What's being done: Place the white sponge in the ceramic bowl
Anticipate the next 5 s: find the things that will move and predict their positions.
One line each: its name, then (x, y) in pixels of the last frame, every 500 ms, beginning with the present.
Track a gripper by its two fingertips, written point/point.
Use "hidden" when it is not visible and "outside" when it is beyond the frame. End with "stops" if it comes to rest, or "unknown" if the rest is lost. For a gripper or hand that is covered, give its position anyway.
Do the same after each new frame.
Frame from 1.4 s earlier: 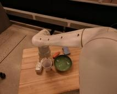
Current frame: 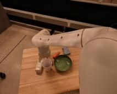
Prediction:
robot's right gripper: (41, 62)/(52, 61) (41, 62)/(52, 61) (43, 58)/(54, 56) (49, 47)/(60, 44) (52, 46)/(62, 42) (58, 41)/(67, 37) (63, 43)/(73, 41) (67, 43)/(76, 41) (64, 44)/(72, 43) (63, 47)/(71, 46) (64, 49)/(72, 47)

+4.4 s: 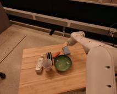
pale blue-white sponge: (66, 51) (66, 51) (66, 51) (67, 51) hidden hidden (66, 50) (65, 49) (65, 51) (63, 55) (62, 58)
robot's right gripper: (63, 47)/(70, 45) (64, 49)/(72, 47) (64, 48)/(71, 47) (61, 51)/(68, 48) (61, 53)/(68, 50) (61, 53)/(66, 52) (64, 51)/(64, 51) (63, 47)/(64, 47) (64, 49)/(64, 49) (60, 54)/(60, 54) (59, 58)/(60, 58)

